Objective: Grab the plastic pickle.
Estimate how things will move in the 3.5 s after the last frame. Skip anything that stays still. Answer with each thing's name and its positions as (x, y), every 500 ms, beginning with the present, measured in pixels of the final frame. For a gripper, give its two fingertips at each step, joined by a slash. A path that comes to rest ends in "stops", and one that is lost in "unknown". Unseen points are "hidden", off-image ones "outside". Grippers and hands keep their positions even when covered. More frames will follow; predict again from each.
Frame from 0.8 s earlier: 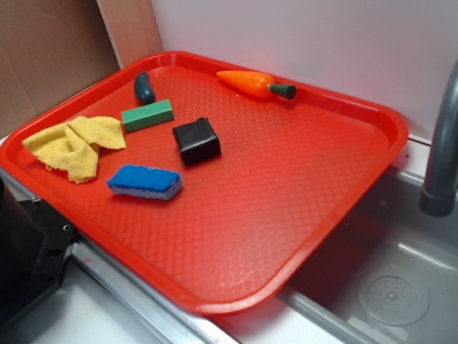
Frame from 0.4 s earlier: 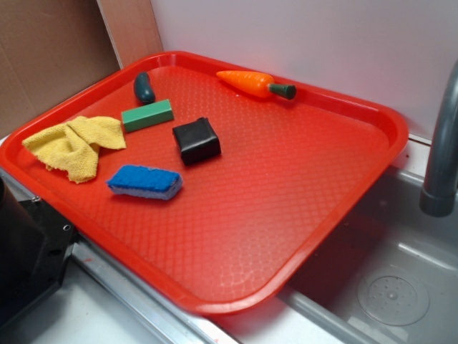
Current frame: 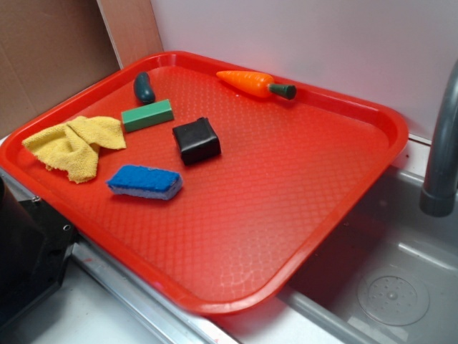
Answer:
dark green plastic pickle: (144, 88) (144, 88) (144, 88) (144, 88) (145, 88) (143, 79) (127, 32) (106, 5)
robot's right gripper: outside (47, 13)/outside (79, 45)/(128, 27) (116, 77)/(158, 60) (132, 102)/(167, 90) (138, 99)/(164, 91) (129, 48)/(158, 46) (126, 19)/(155, 22)

